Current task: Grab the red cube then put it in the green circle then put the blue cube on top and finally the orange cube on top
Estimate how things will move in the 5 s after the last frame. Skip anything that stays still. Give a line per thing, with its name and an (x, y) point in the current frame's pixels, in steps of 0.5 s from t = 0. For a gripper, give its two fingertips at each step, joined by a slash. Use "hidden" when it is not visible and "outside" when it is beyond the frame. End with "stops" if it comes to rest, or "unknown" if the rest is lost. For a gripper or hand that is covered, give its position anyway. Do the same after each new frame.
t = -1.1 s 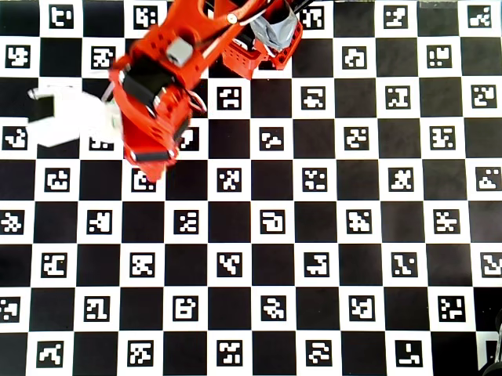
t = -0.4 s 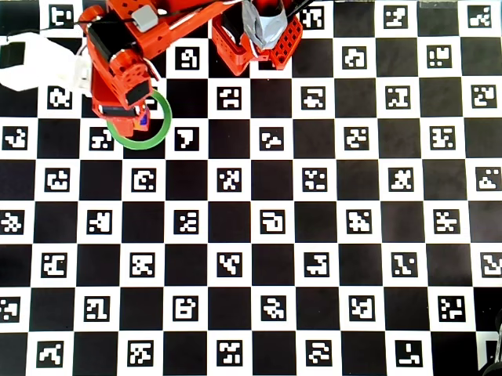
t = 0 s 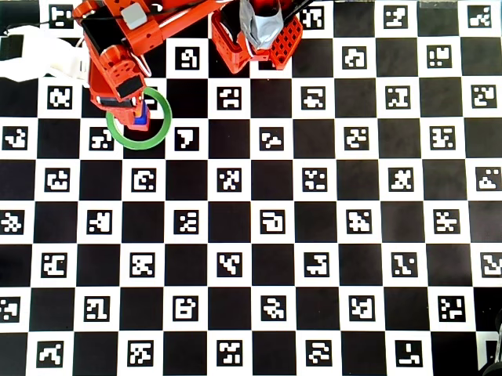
red robot gripper: (129, 124)/(130, 100) (130, 124)/(132, 100) (132, 125)/(133, 100) (133, 125)/(133, 100) (134, 124)/(134, 100) (132, 137)/(133, 99) (131, 147)/(132, 95) (148, 149)/(151, 96) (179, 149)/(183, 101) (206, 153)/(212, 120) (231, 160)/(238, 148)

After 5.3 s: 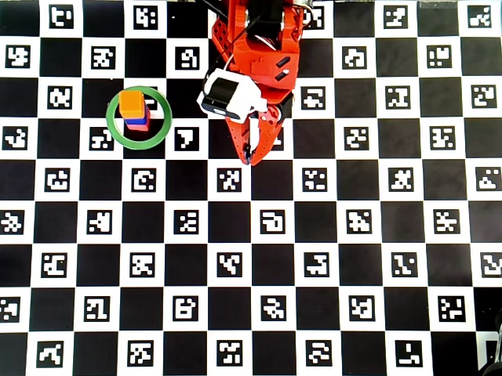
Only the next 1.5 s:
red robot gripper: (246, 164)/(253, 164) (247, 159)/(256, 160) (247, 141)/(259, 141) (246, 141)/(258, 140)

